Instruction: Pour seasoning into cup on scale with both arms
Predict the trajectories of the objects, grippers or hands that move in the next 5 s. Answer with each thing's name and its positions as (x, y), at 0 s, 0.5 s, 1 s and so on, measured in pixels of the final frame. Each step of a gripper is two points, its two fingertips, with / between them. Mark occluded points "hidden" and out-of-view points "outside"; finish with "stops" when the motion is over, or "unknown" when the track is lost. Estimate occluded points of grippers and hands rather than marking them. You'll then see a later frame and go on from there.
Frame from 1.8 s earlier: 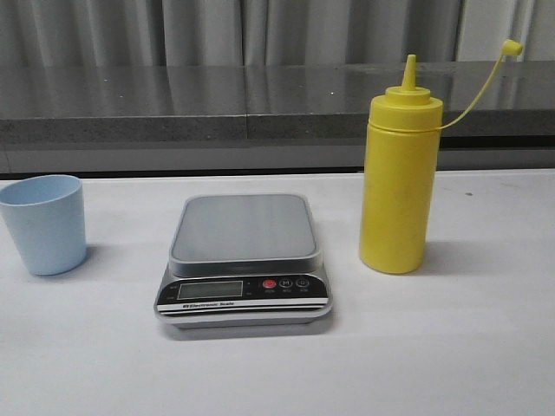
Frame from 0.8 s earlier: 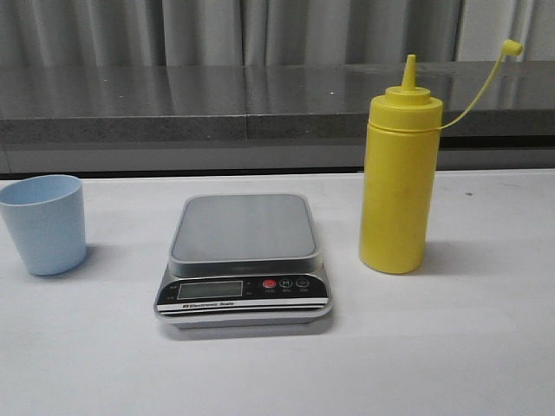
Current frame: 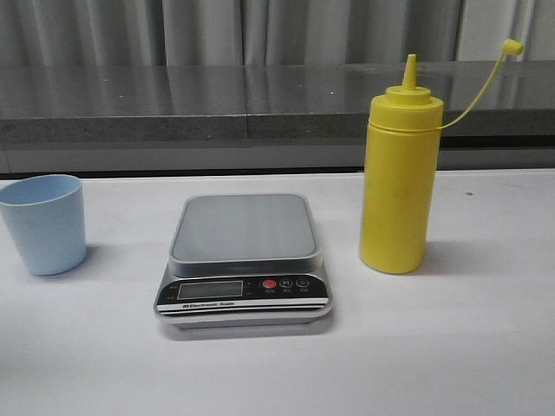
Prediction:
light blue cup: (45, 224) (45, 224) (45, 224) (44, 224) (65, 180) (143, 123) (232, 155) (232, 183) stops
robot's left gripper: outside outside outside/(12, 184) outside/(4, 215) outside/(0, 188) (108, 75)/(111, 74) (203, 133)/(206, 133) (197, 159)/(215, 160) (191, 131)/(227, 133) (154, 48)/(156, 48) outside

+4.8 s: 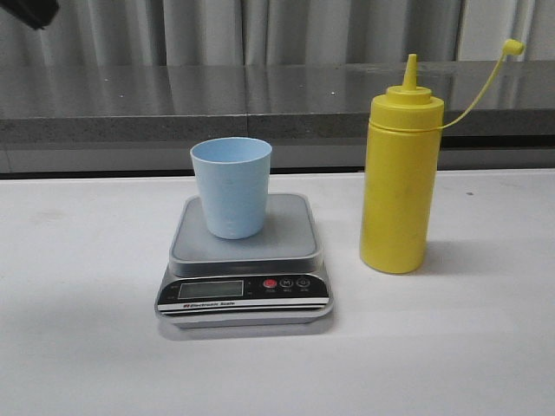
yellow squeeze bottle: (400, 177) (400, 177) (400, 177) (400, 177) (400, 177) (400, 177) (401, 177) (405, 173) (405, 160) (397, 138) (386, 111)
robot's left gripper: (41, 3)/(42, 3) outside stops
robot's right gripper: outside outside outside outside outside (496, 154)/outside (411, 185)/(469, 172) (364, 181)/(416, 178) (366, 179)/(409, 177) (370, 138)/(407, 117) (376, 121)/(384, 76)

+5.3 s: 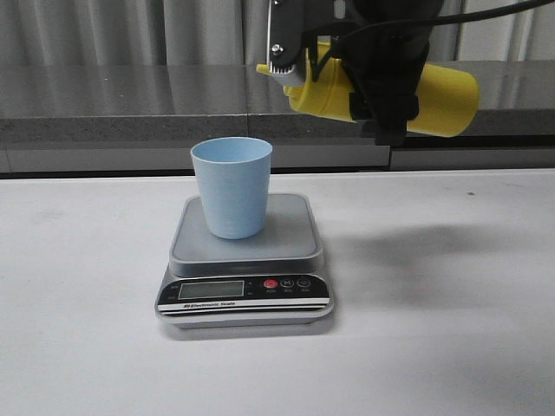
yellow squeeze bottle: (378, 93) (368, 88) (361, 85) (401, 58) (461, 49) (477, 100) (452, 151) (438, 174) (434, 176) stops
robot's right gripper: (373, 125)/(371, 78) (376, 101)/(361, 53) (363, 117)/(342, 72) (355, 67)/(375, 21) (422, 45)/(469, 28) (450, 91)/(503, 93) (427, 169)/(476, 169) (404, 178)/(449, 176) (398, 180)/(455, 177) (427, 162)/(489, 159) (544, 107)/(551, 107)

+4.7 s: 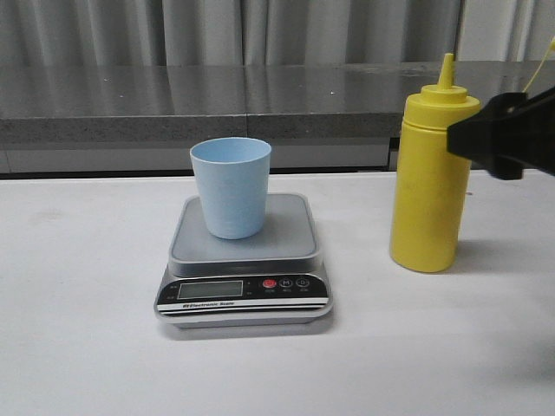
robot's right gripper: (459, 147)/(520, 145) outside outside stops

